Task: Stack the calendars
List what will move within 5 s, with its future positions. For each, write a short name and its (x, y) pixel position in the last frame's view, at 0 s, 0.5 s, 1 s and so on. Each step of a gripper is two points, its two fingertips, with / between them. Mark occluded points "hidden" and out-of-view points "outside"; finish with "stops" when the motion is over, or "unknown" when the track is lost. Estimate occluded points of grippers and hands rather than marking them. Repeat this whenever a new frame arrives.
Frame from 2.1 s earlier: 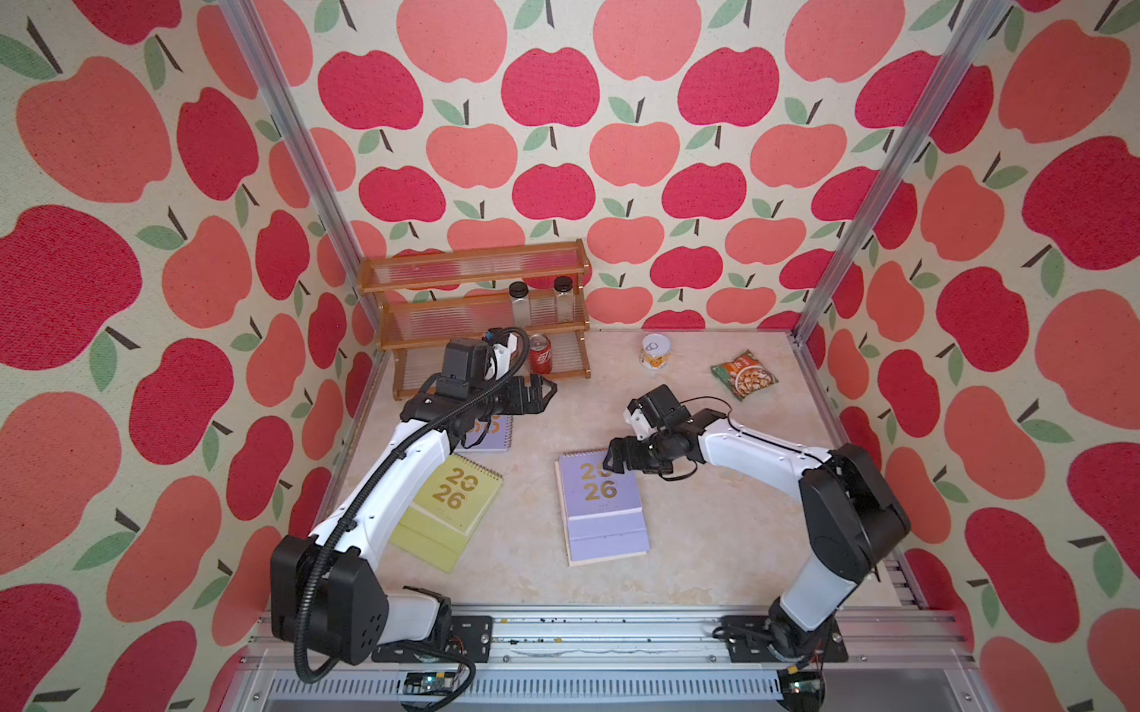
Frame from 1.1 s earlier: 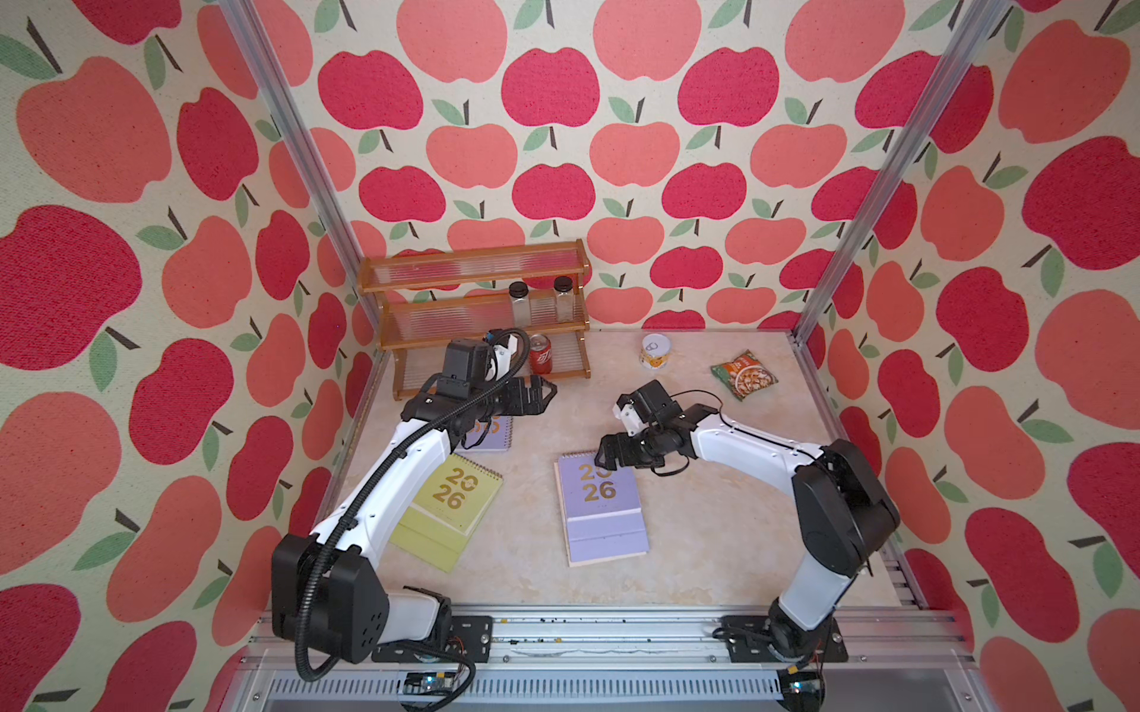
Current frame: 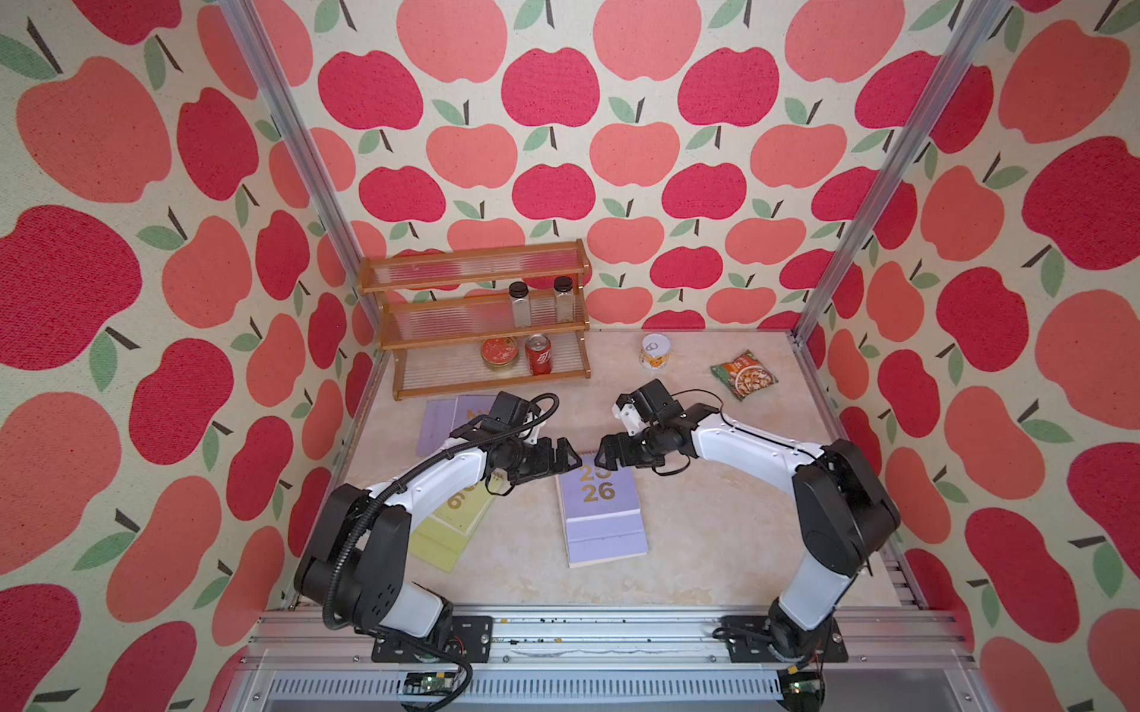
robot's left gripper: (542, 473)/(579, 463) (552, 473)/(587, 463) (554, 470)/(589, 460) (555, 470)/(589, 459) (554, 470)/(589, 460) (555, 469)/(589, 459) (555, 468)/(590, 458) (554, 467)/(589, 457) (553, 464)/(588, 454) (491, 420)/(529, 407) (430, 441)/(467, 418)
robot's right gripper: (596, 462)/(629, 460) (596, 462)/(628, 460) (596, 464)/(628, 462) (595, 463)/(628, 462) (596, 463)/(628, 461) (605, 454)/(637, 454) (594, 451)/(624, 449) (590, 453)/(620, 449) (592, 450)/(623, 446) (585, 411)/(616, 406) (543, 403)/(573, 397)

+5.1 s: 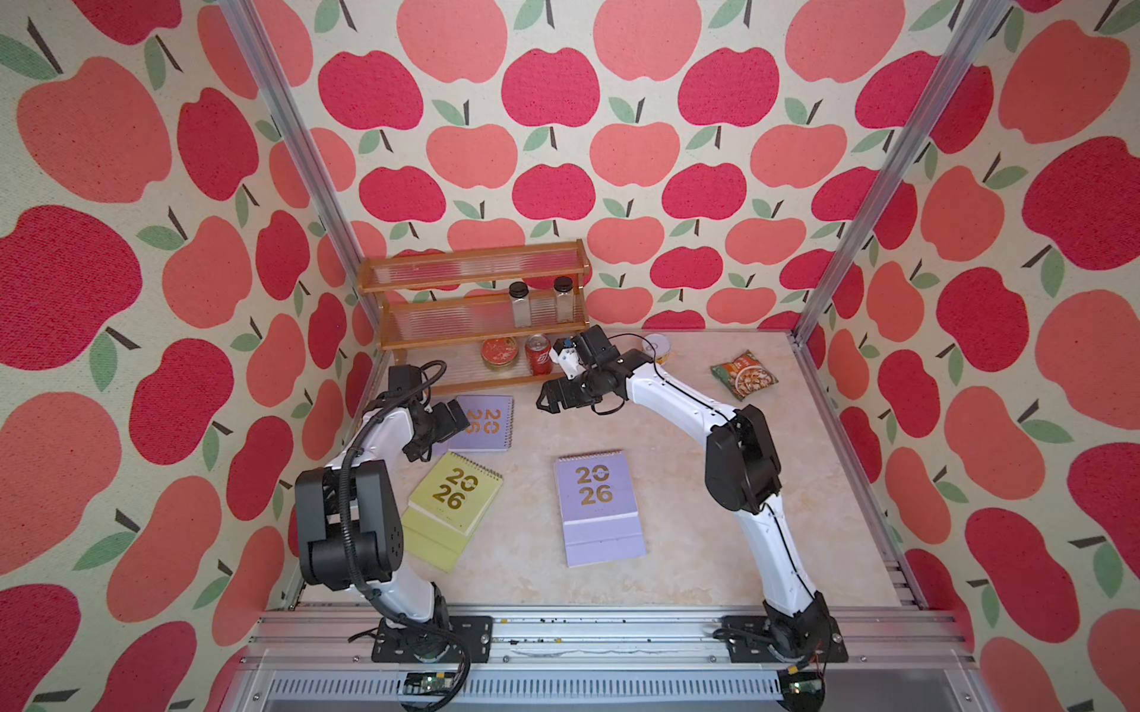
green 2026 calendar: (449, 509) (449, 509) (449, 509) (449, 509) (449, 509) (447, 509) (467, 506) (479, 506) (493, 492) (507, 479) (557, 465)
robot's left gripper: (428, 446)/(464, 423) (426, 465)/(461, 439) (430, 469)/(463, 441) (433, 467)/(464, 439) (430, 469)/(459, 439) (432, 469)/(460, 438) (437, 479)/(467, 448) (443, 485)/(473, 454) (446, 483)/(476, 453) (446, 469)/(475, 440) (460, 432)/(494, 414)
robot's right gripper: (538, 404)/(567, 398) (510, 428)/(538, 422) (499, 473)/(531, 469) (486, 488)/(519, 486) (471, 500)/(508, 502) (461, 495)/(497, 501) (472, 469)/(505, 479) (480, 466)/(509, 472) (481, 477)/(495, 480) (488, 466)/(492, 466) (576, 419)/(579, 420)

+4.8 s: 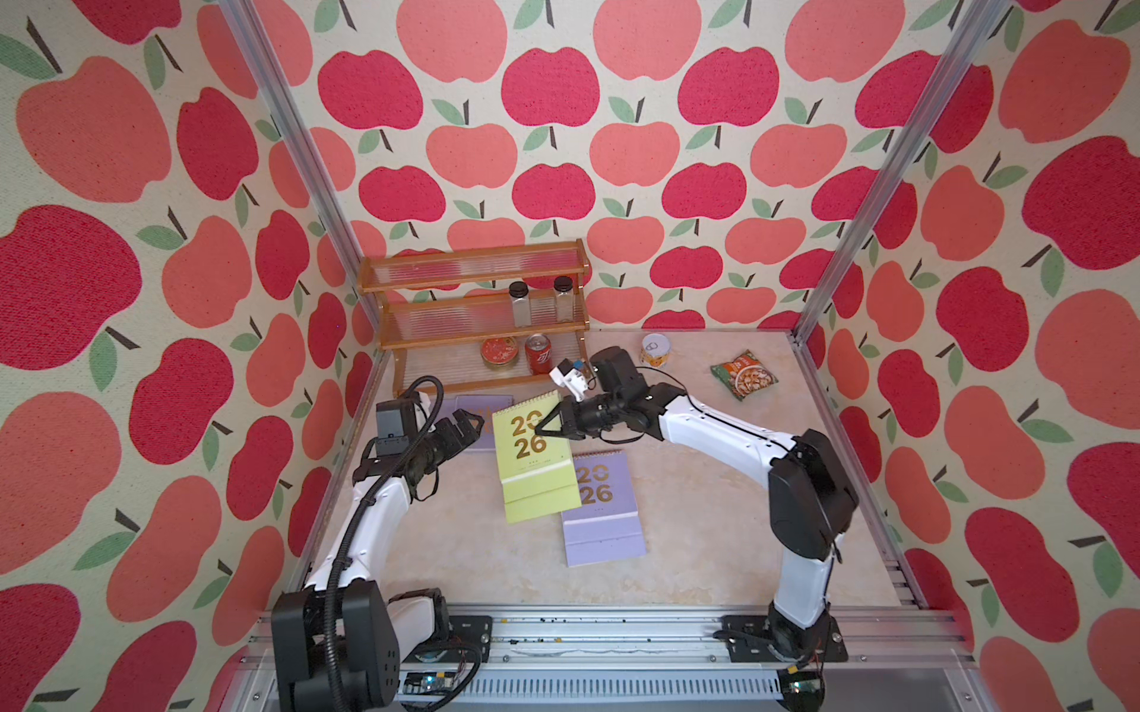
green 2026 calendar: (534, 457) (591, 475) (595, 488) (596, 489) (599, 494) stops
robot's left gripper: (449, 445)/(480, 422) (478, 419)/(512, 407) (489, 417)/(524, 408) (490, 417)/(525, 409) (489, 418)/(525, 410) (489, 419)/(525, 410) (491, 419)/(526, 411) (491, 419)/(527, 412) (493, 423)/(528, 415) (538, 481)/(572, 475) (549, 484)/(583, 477)
robot's right gripper: (536, 431)/(538, 432) (591, 448)/(593, 449) (596, 461)/(598, 462) (596, 464)/(597, 465) (601, 467)/(602, 468) (603, 473)/(608, 476) (612, 468)/(630, 472) (614, 480)/(638, 479) stops

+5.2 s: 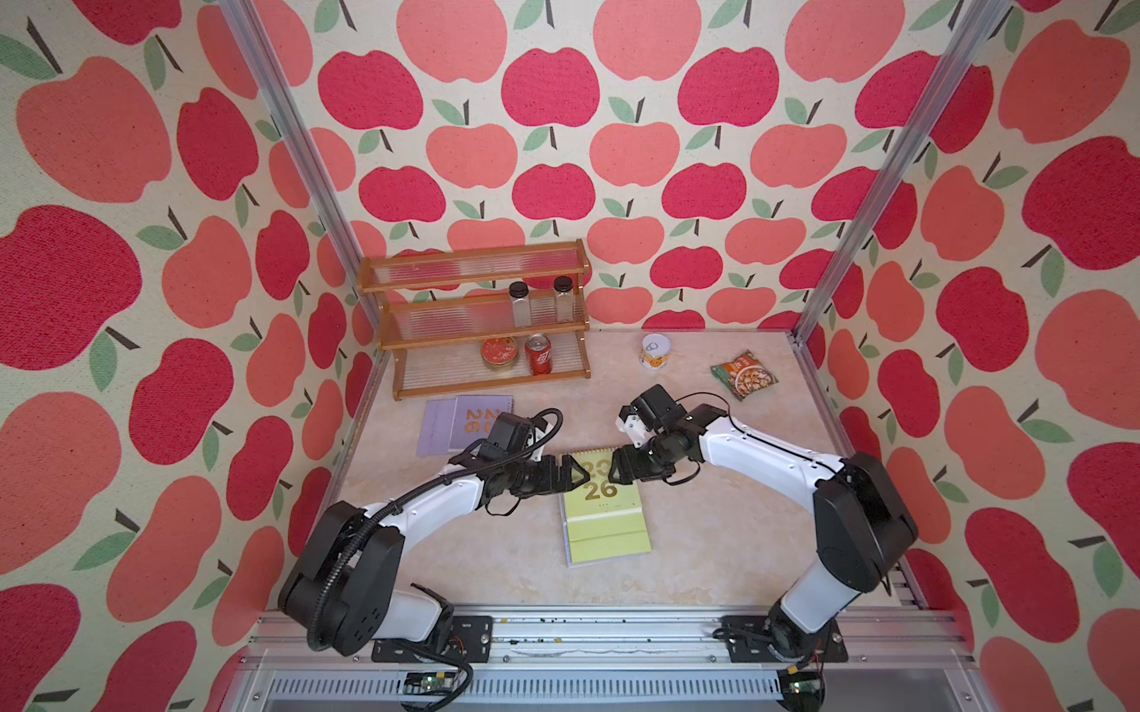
robot's left gripper: (553, 485)/(587, 478) (557, 486)/(591, 480) (556, 486)/(590, 480) (485, 440)/(521, 426) (428, 445)/(463, 420) (406, 444)/(439, 417) (412, 445)/(444, 419) (422, 438)/(454, 413) (433, 448)/(467, 425) (455, 486)/(491, 463) (442, 458)/(479, 433)
robot's right gripper: (610, 479)/(634, 475) (609, 480)/(633, 477) (608, 481)/(633, 477) (592, 434)/(624, 425) (527, 408)/(558, 398) (505, 419)/(533, 413) (497, 427)/(522, 425) (493, 429)/(518, 429) (498, 426)/(522, 427) (495, 428)/(518, 428) (491, 432)/(513, 431)

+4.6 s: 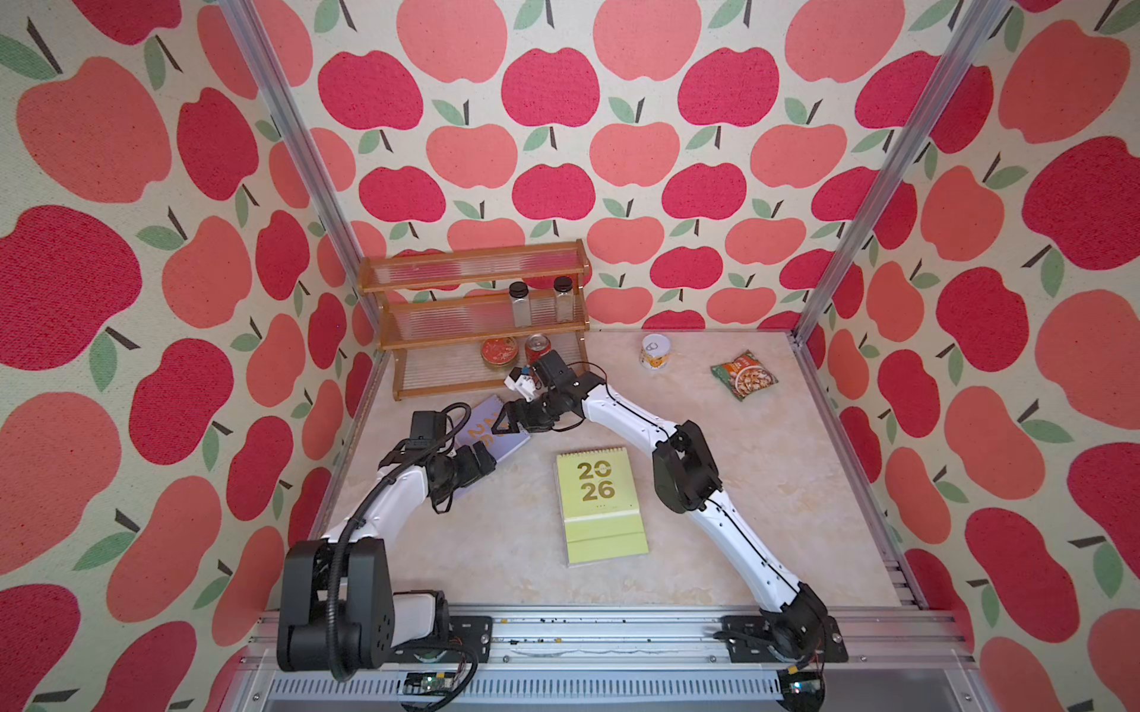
robot's left gripper: (455, 486)/(492, 463) (429, 448)/(465, 421) (433, 419)/(464, 395) (444, 426)/(472, 404) (451, 446)/(477, 423) (436, 453)/(462, 425) (433, 446)/(456, 417) (435, 444)/(457, 416) (441, 443)/(463, 416) (450, 446)/(474, 420) (448, 453)/(469, 426)
robot's right gripper: (492, 430)/(515, 430) (491, 432)/(513, 431) (491, 432)/(513, 431) (492, 428)/(513, 427) (492, 410)/(512, 411) (492, 420)/(521, 417) (481, 464)/(517, 458) (490, 463)/(528, 464) (483, 458)/(520, 463) (484, 437)/(517, 446) (489, 426)/(511, 435)

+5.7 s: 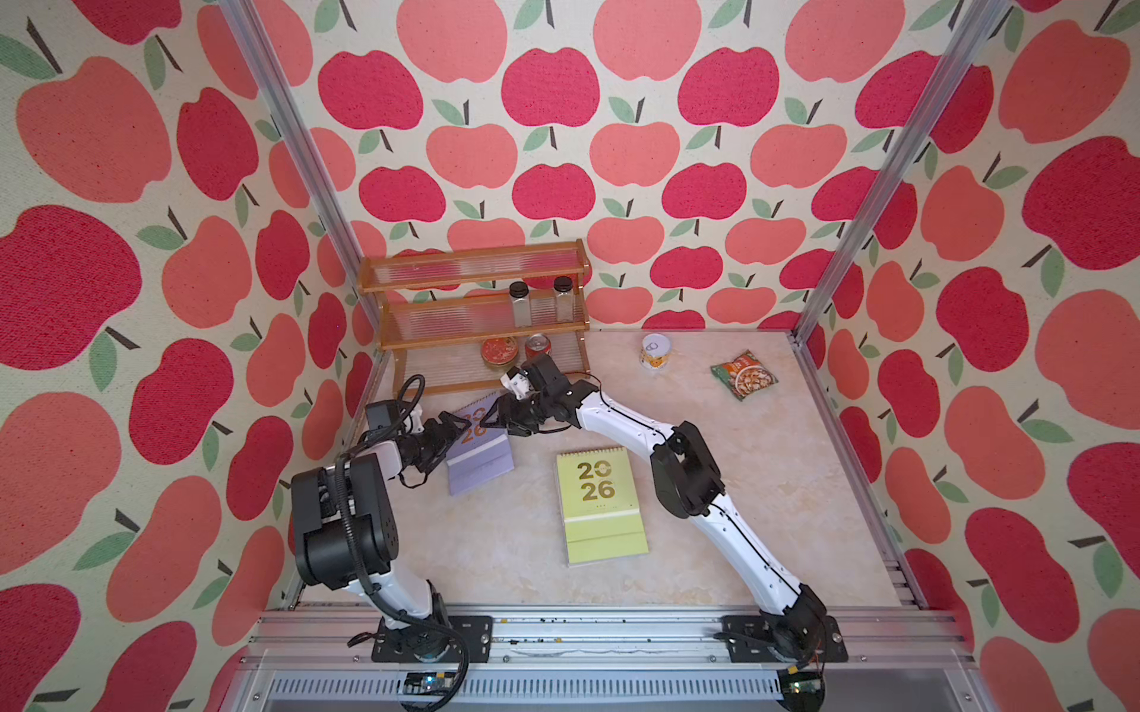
purple 2026 calendar: (476, 441) (476, 440) (529, 399) (593, 456) (596, 470) (599, 484) (601, 495) stops
robot's left gripper: (448, 451)/(469, 425) (448, 449)/(469, 423) (454, 421)/(479, 401) (493, 401)/(522, 395) (508, 406)/(537, 405) (510, 406)/(539, 408) (514, 407)/(542, 411) stops
robot's right gripper: (480, 424)/(494, 430) (486, 427)/(489, 428) (541, 388)/(544, 389) (611, 442)/(613, 444) (613, 461)/(614, 463) (616, 474)/(617, 475) (618, 482)/(620, 484) (616, 483)/(617, 485) (617, 486)/(618, 488) (617, 488)/(619, 490) (622, 486)/(630, 493)

